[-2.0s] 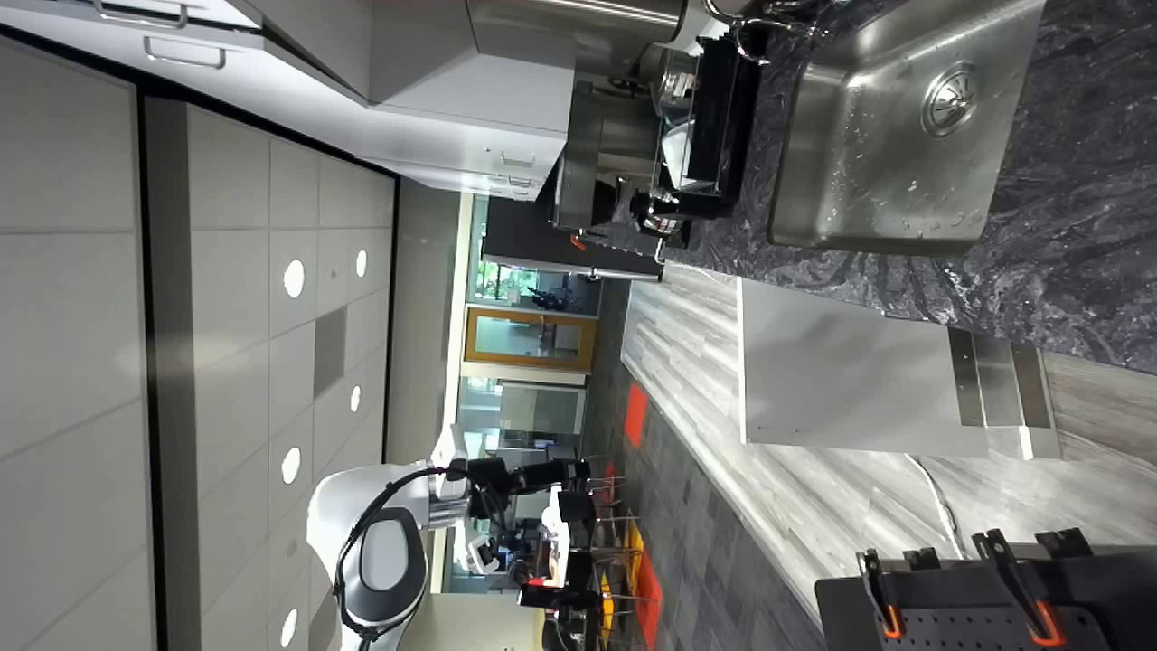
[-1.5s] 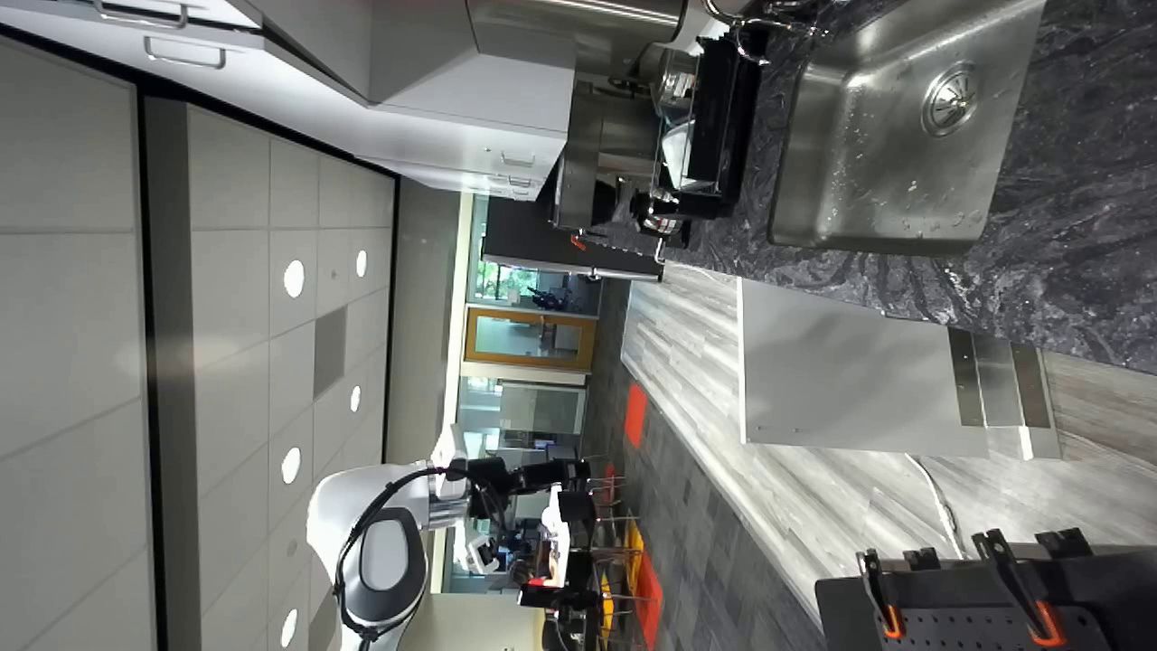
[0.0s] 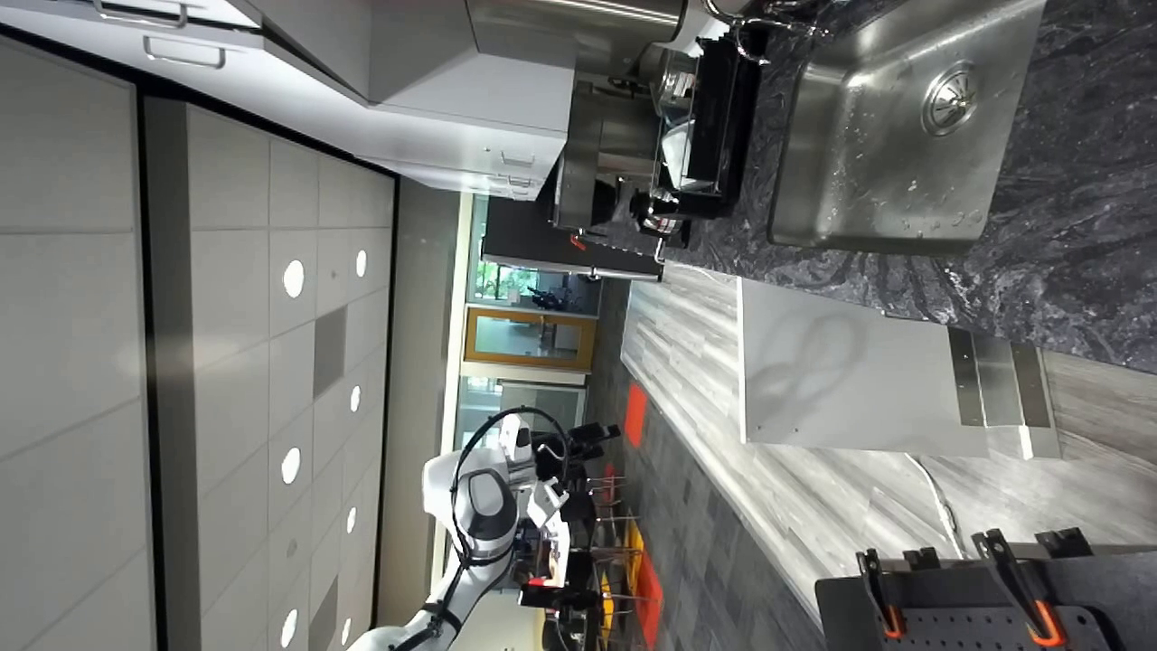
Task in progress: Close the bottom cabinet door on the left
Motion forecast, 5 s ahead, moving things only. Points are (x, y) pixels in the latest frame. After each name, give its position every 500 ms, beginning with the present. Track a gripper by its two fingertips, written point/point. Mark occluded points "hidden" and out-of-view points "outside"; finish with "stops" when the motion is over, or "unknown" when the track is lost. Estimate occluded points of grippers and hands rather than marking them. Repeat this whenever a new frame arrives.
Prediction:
gripper: (617, 428)/(602, 448) (634, 422)/(619, 440) (636, 421)/(621, 440) (657, 401)/(645, 422) (683, 398)/(669, 417) (709, 406)/(693, 421) (709, 410)/(692, 425) (717, 417)/(702, 434) (721, 414)/(710, 427) (723, 414)/(720, 417) (734, 413)/(734, 414)

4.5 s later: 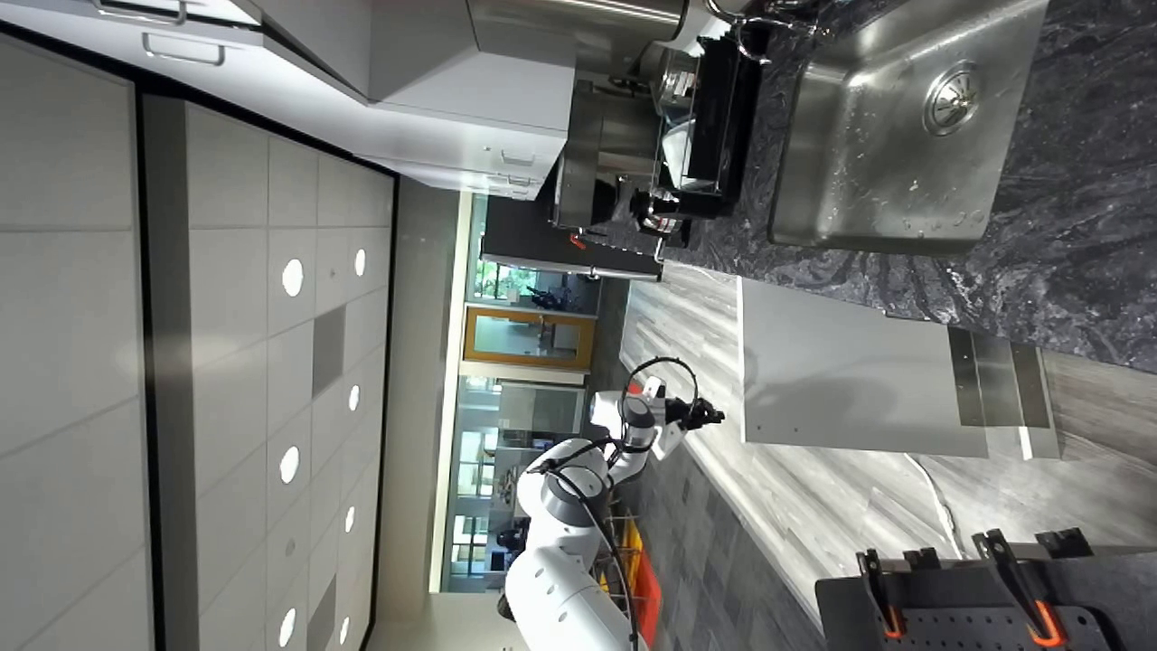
grey cabinet door: (853, 367) (853, 367) (853, 367) (856, 366) (866, 363) (879, 358) (891, 349) (901, 337) (904, 333) (906, 330) (909, 325)
gripper: (723, 414)/(719, 418) (733, 413)/(733, 414) (743, 413)/(743, 413) (747, 412)/(747, 412) (763, 400)/(763, 400) (786, 386)/(785, 386) (801, 375)/(801, 375) (815, 366)/(815, 366) (819, 363)/(819, 363) (823, 355)/(823, 354) (827, 345)/(827, 345)

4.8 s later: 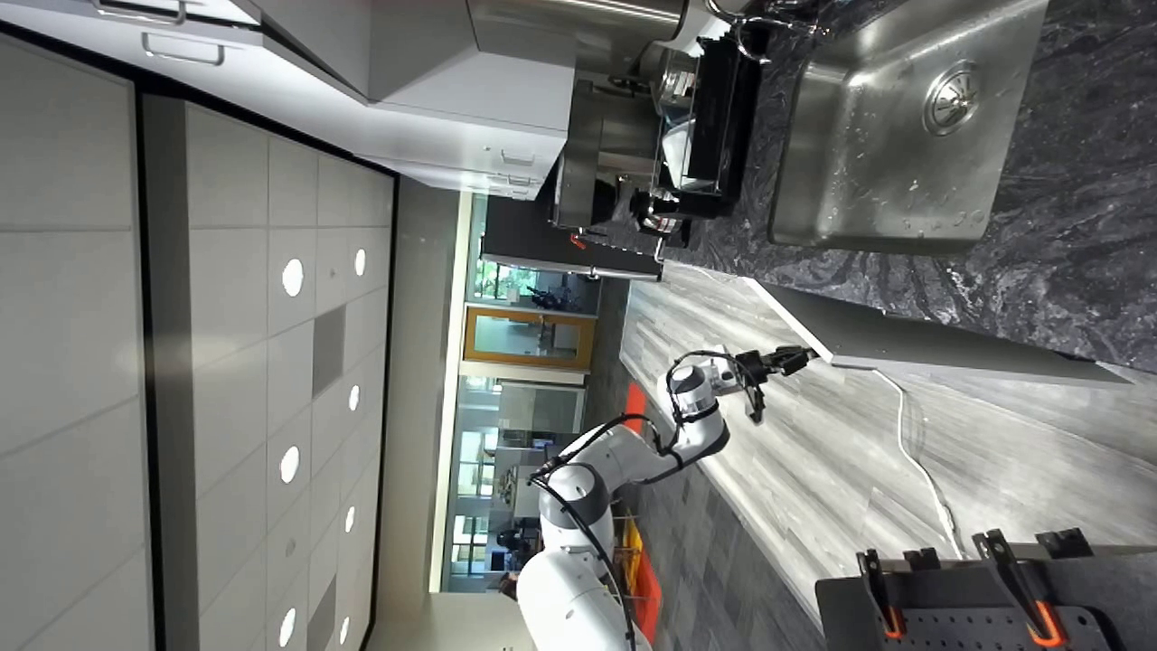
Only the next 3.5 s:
grey cabinet door: (908, 327) (911, 321) (913, 313) (913, 307) stops
gripper: (826, 349)/(826, 349) (830, 339)/(830, 339) (828, 322)/(828, 322) (833, 301)/(833, 301) (822, 308)/(822, 307) (784, 373)/(784, 373) (747, 414)/(747, 414) (741, 422)/(737, 421)

